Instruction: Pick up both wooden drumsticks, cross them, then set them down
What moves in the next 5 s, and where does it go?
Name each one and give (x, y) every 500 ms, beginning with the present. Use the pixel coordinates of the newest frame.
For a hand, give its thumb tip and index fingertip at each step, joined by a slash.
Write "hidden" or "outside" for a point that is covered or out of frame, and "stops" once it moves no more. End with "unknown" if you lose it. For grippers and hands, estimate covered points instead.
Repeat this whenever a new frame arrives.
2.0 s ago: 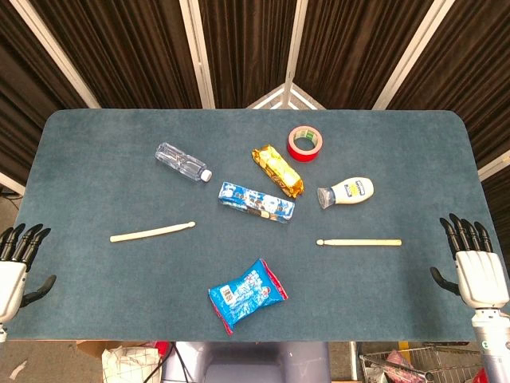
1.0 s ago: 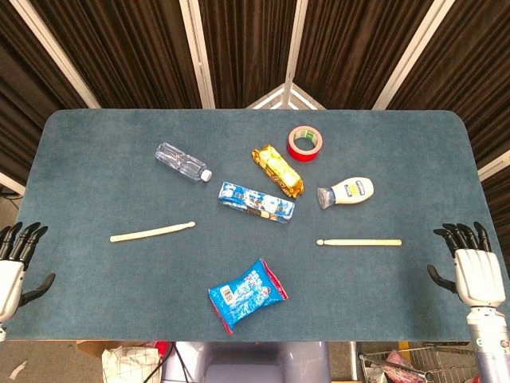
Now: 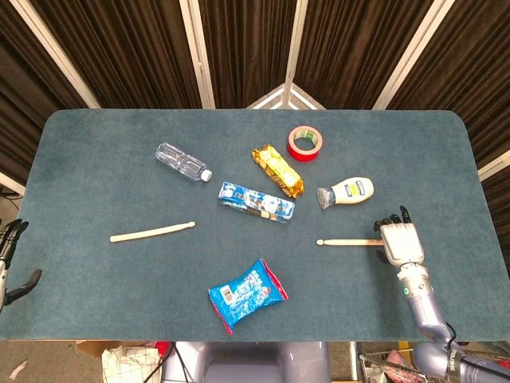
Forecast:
wooden drumstick: (359, 243) (359, 243) (359, 243) (357, 242) (348, 237) (345, 225) (334, 206) (322, 195) (323, 192) (329, 190) (333, 188)
left robot hand: (40, 271)/(28, 223) (42, 270)/(30, 223) (43, 270)/(32, 223) (45, 271)/(34, 223) (45, 271)/(34, 223) (47, 267)/(38, 221) (51, 252)/(47, 212) (80, 239)/(80, 206) (117, 237)/(118, 212) (127, 240)/(128, 224) (132, 241)/(134, 227)
right robot hand: (379, 251)/(375, 229) (379, 250)/(378, 236) (374, 249)/(372, 237) (372, 248)/(370, 237) (364, 246)/(364, 235) (359, 236)/(361, 225) (347, 217)/(349, 205) (335, 204)/(336, 192) (336, 201)/(337, 189) (342, 200)/(343, 188) (345, 198)/(346, 187)

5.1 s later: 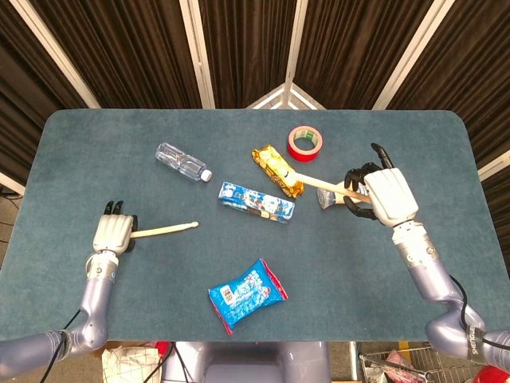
wooden drumstick: (334, 188) (335, 187) (337, 185) (336, 185) (334, 182) (323, 177) (293, 181) (284, 185) (278, 188) (276, 191) (277, 193)
wooden drumstick: (156, 231) (156, 231) (151, 229) (151, 222) (161, 212) (188, 204) (230, 208) (236, 202) (236, 199) stops
left robot hand: (133, 241)/(135, 227) (135, 242)/(137, 230) (130, 239)/(132, 228) (130, 232)/(131, 221) (142, 223)/(140, 212) (173, 214)/(169, 203) (214, 216)/(210, 206) (218, 209)/(214, 200) (219, 207)/(215, 197) stops
right robot hand: (346, 198)/(347, 187) (347, 196)/(348, 185) (350, 195)/(350, 184) (348, 195)/(349, 184) (346, 193)/(347, 181) (336, 188)/(338, 177) (309, 192)/(310, 181) (301, 197)/(302, 185) (296, 200)/(297, 188) (295, 203)/(296, 191) (296, 206)/(297, 193)

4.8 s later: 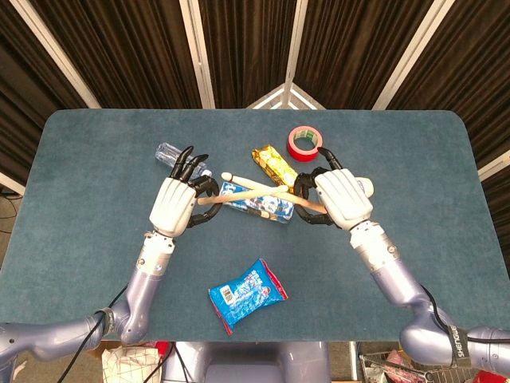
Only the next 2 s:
wooden drumstick: (277, 193) (277, 193) (324, 196) (352, 222) (358, 238)
wooden drumstick: (237, 196) (241, 199) (190, 204) (152, 218) (148, 233)
left robot hand: (220, 204)/(216, 195) (223, 207)/(219, 198) (166, 209)/(164, 199) (126, 224)/(126, 213) (126, 238)/(128, 227)
right robot hand: (296, 206)/(297, 193) (296, 206)/(297, 193) (340, 207)/(340, 195) (368, 230)/(368, 219) (375, 246)/(375, 235)

